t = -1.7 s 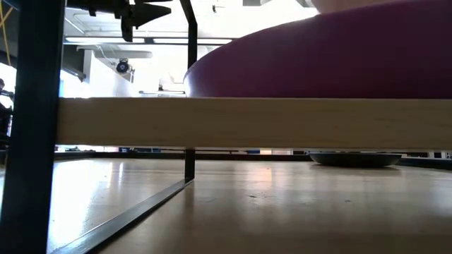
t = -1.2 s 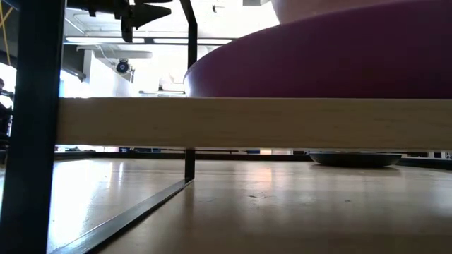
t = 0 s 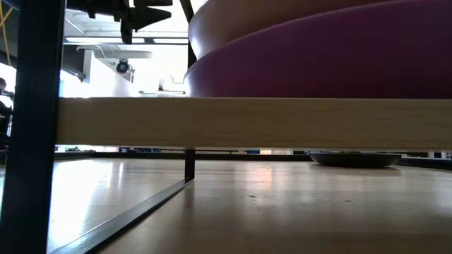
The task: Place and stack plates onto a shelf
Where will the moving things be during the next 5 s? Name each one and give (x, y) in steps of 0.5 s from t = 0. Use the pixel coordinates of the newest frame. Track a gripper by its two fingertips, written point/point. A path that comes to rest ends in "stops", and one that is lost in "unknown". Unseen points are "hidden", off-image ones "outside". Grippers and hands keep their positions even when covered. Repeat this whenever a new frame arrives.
peach plate: (346, 39) (350, 60) stops
robot's right gripper: (324, 103)/(324, 103) (321, 82)/(320, 104) (370, 96)/(369, 111) (306, 63)/(309, 81) (297, 33)/(298, 50) (297, 35)/(298, 52) (366, 134)/(388, 141) (374, 163)/(396, 172) (384, 169)/(387, 170) (356, 151)/(356, 151) (338, 111)/(338, 111)

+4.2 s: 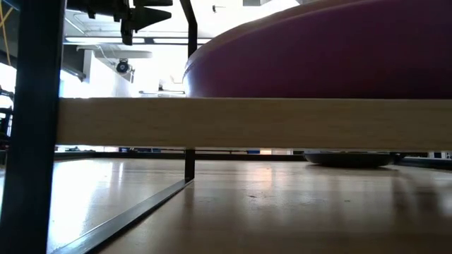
black plate: (350, 158) hidden hidden hidden hidden hidden (286, 18) (295, 16) (324, 36) (338, 41) (341, 43)
robot's right gripper: (382, 167)/(383, 168) (350, 141)/(350, 141) (329, 94)/(329, 94) (329, 96)/(329, 96) (329, 97)/(329, 97) (335, 82)/(335, 82) (337, 62)/(337, 62) (306, 76)/(306, 76) (304, 104)/(304, 104) (308, 94)/(307, 97) (304, 86)/(297, 109)

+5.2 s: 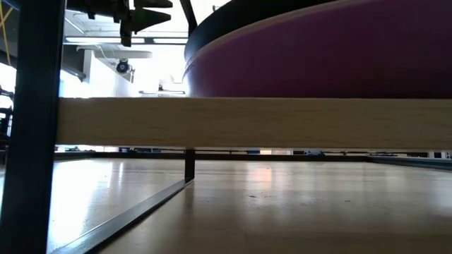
robot's left gripper: (171, 17)/(172, 7) (170, 19)/(172, 9) (172, 9)/outside (172, 6)/outside (172, 6)/outside (165, 2)/(165, 1) (152, 23)/(152, 23) (130, 30)/(130, 30) (121, 55)/(121, 55) (107, 46)/(107, 46) (115, 58)/(115, 58)
robot's right gripper: (323, 88)/(315, 104) (321, 83)/(322, 100) (292, 8)/(291, 28) outside/(292, 19) (295, 6)/(293, 25) (295, 8)/(294, 27) (295, 10)/(294, 29) (294, 16)/(295, 34) (294, 15)/(296, 35) (296, 19)/(298, 39) (296, 19)/(298, 39)

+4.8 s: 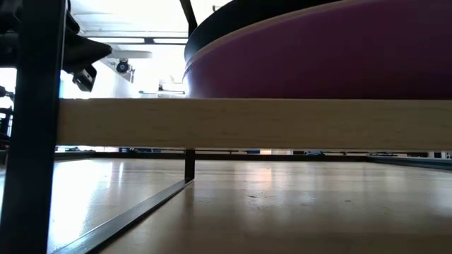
robot's right gripper: (296, 19)/(298, 39) (297, 22)/(298, 36) (317, 25)/(317, 25) (336, 35)/(336, 35) (353, 35)/(353, 35) (358, 40)/(358, 40) (355, 64)/(355, 64) (360, 67)/(360, 67) stops

